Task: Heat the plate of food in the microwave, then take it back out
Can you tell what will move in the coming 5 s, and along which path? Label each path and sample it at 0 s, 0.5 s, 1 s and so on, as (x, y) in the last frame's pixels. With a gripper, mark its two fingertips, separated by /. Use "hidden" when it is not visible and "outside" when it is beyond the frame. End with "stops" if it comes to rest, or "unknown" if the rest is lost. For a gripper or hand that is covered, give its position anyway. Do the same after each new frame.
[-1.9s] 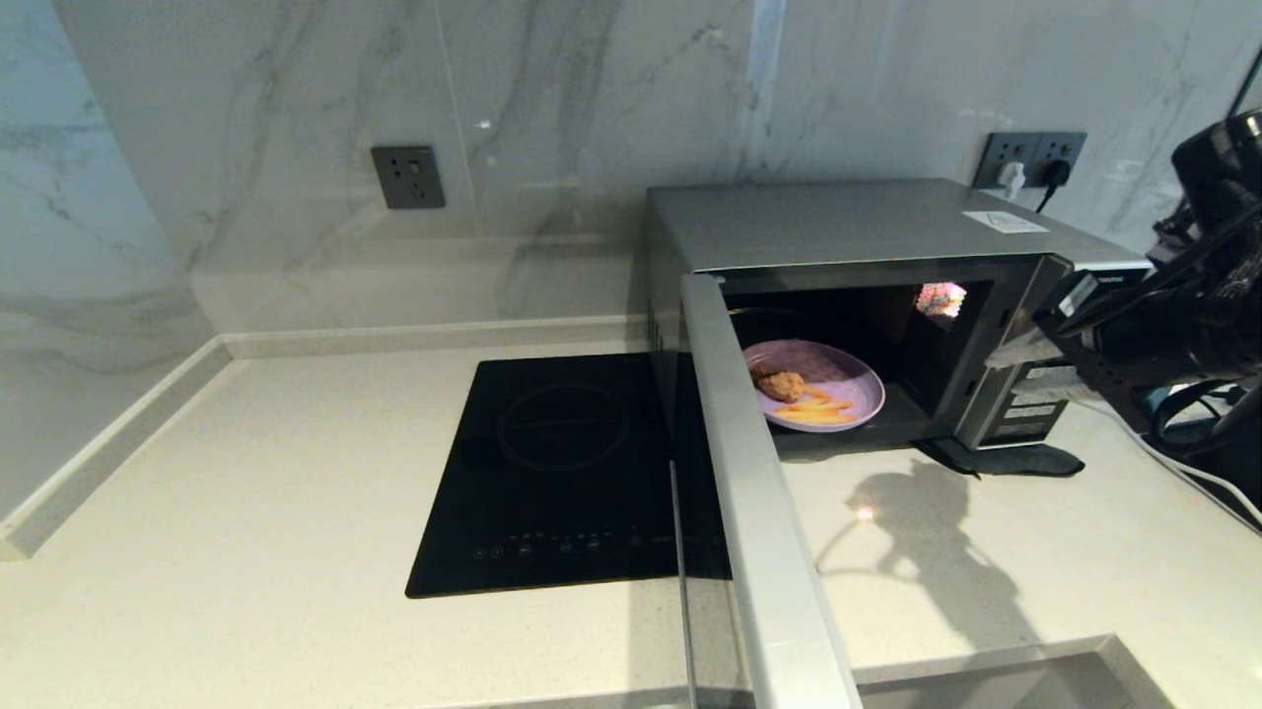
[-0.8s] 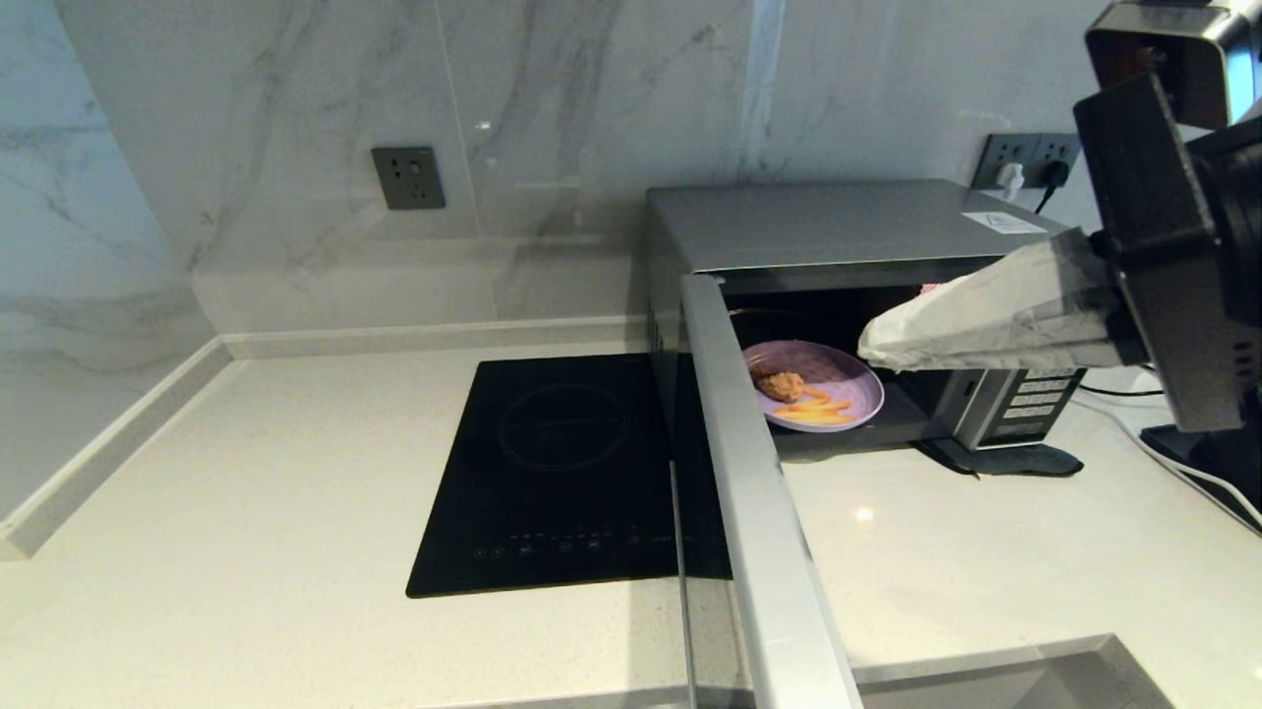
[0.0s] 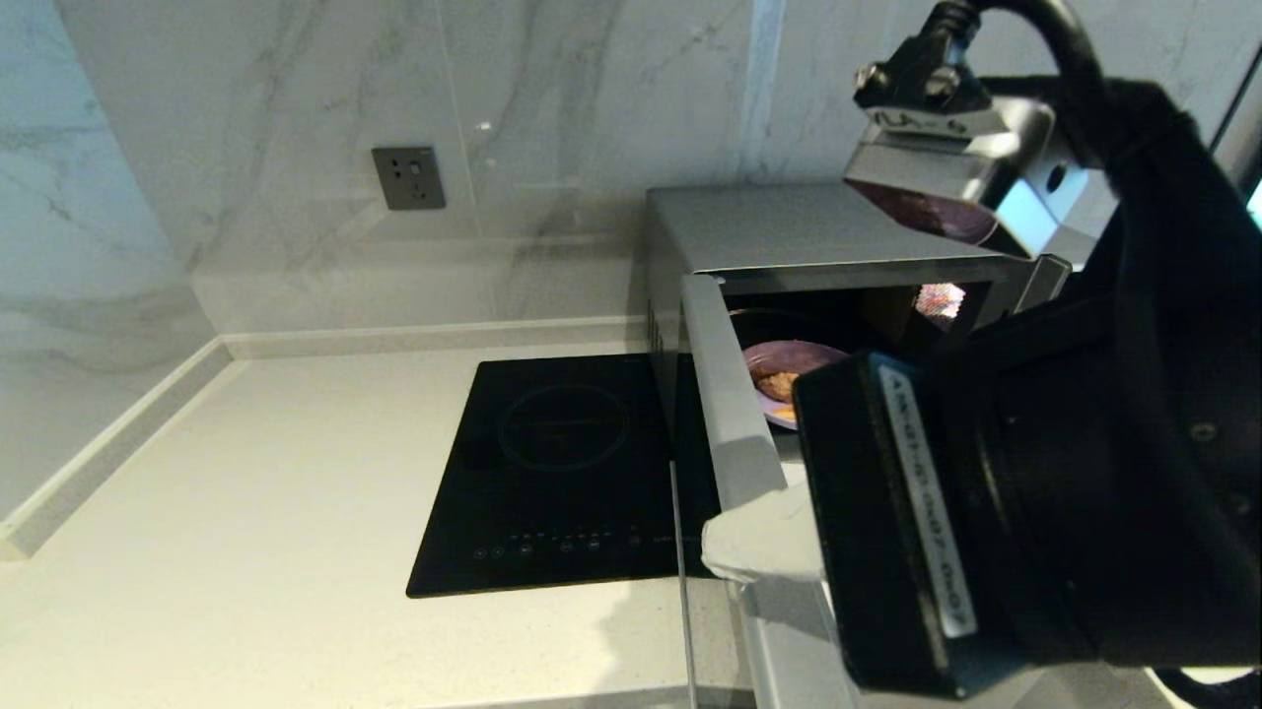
microwave door: (734, 547) (740, 547) (799, 547) (862, 534) (902, 512) (919, 482) (919, 442) (894, 405) (877, 386) (868, 379) (866, 375)
robot's right gripper: (695, 539)/(700, 539) (684, 576)/(689, 576) (751, 569)/(756, 569) (825, 543)/(829, 543) (879, 460)/(883, 461) (905, 421)/(909, 422) (931, 388)/(934, 388) (944, 343)/(946, 344) (922, 311)/(924, 313) (909, 311)/(911, 312) (910, 299)/(912, 300)

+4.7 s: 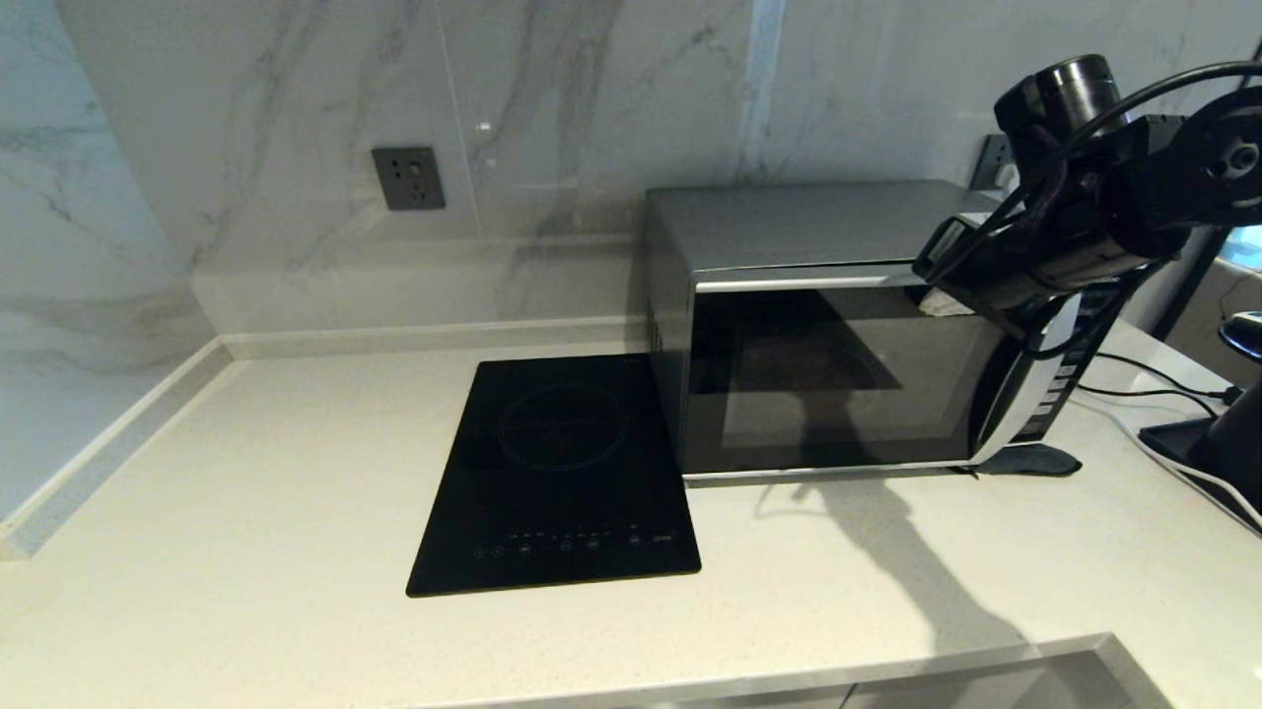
robot's right gripper: (908, 306)/(910, 308) (910, 301)/(912, 302) (969, 309)/(972, 310) (1160, 302)/(1162, 304) (1165, 354)/(1166, 356) (1098, 426)/(1099, 428) (1041, 456)/(1041, 458) (1019, 439)/(1019, 441) (1003, 431)/(1003, 432) (994, 432)/(995, 434) (991, 434)/(991, 435)

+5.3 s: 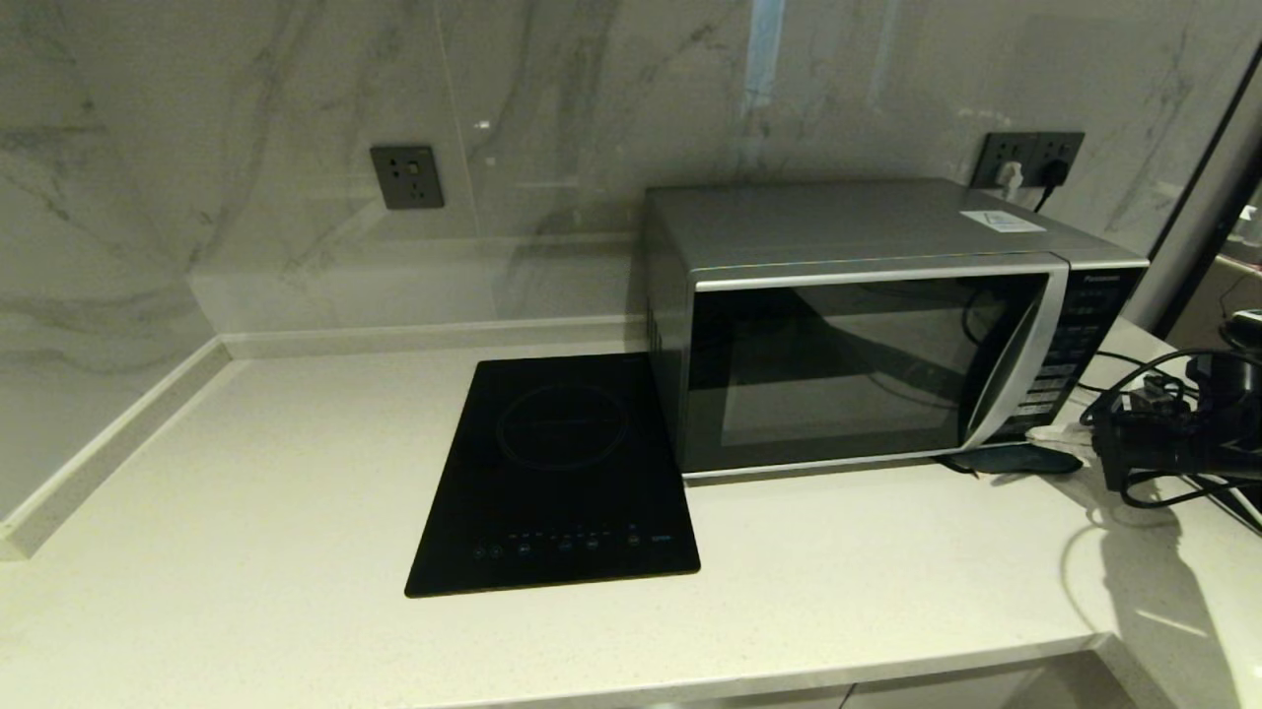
robot's right gripper: (991, 429)/(991, 430) (982, 425)/(982, 427) (972, 421)/(973, 423) (968, 420)/(968, 421) (973, 411)/(973, 413) (975, 407)/(976, 409) (983, 415)/(983, 417) (1024, 417)/(1024, 419) (1111, 385)/(1112, 387) (1221, 372)/(1224, 374) outside

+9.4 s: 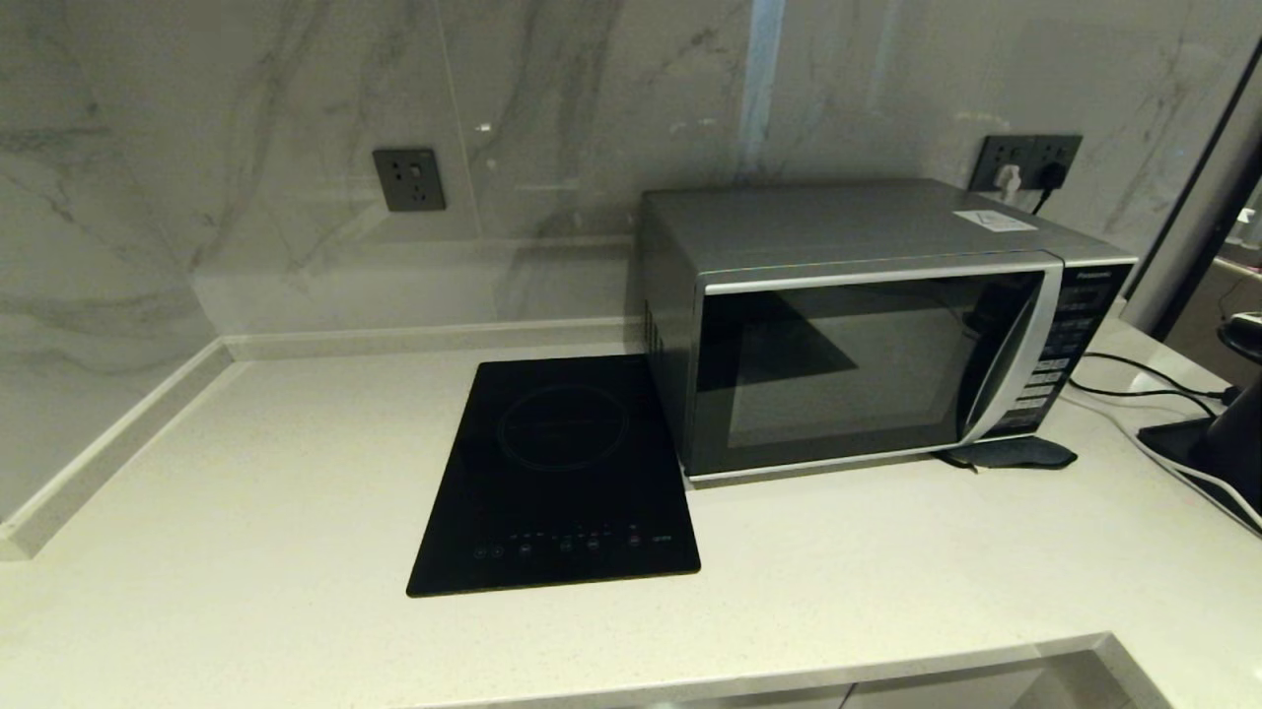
robot's right gripper: outside outside outside outside (1226, 369)/(1231, 369) (1070, 372)/(1165, 367) (1046, 375)/(1166, 365) (1020, 360)/(1140, 352) (976, 357)/(1083, 362) stops

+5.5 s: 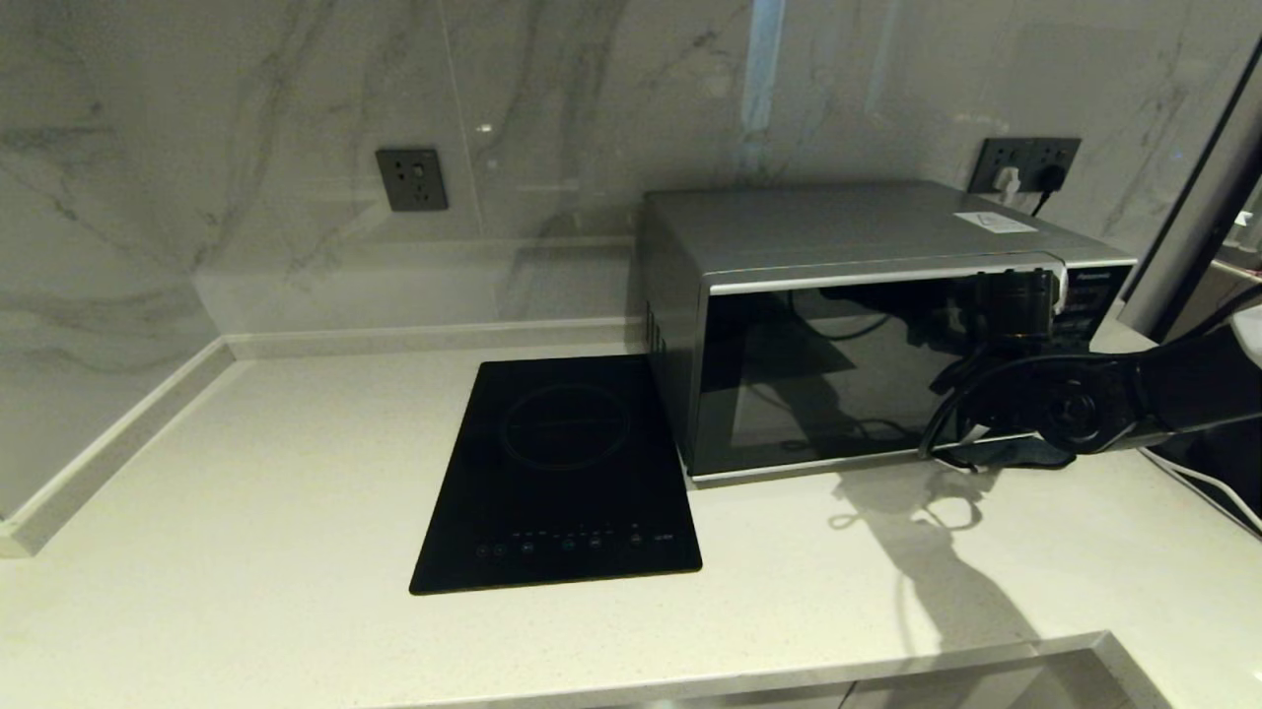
robot's right gripper: (989, 357)/(1089, 365) (1000, 357)/(1100, 366) (1009, 370)/(1066, 375) (991, 374)/(1008, 376) (981, 379)/(998, 380) (990, 388)/(993, 388) (996, 391)/(999, 391) (1010, 401)/(1012, 401) (1013, 395)/(1016, 396) (1023, 396)/(1103, 400) (1010, 403)/(1123, 406)

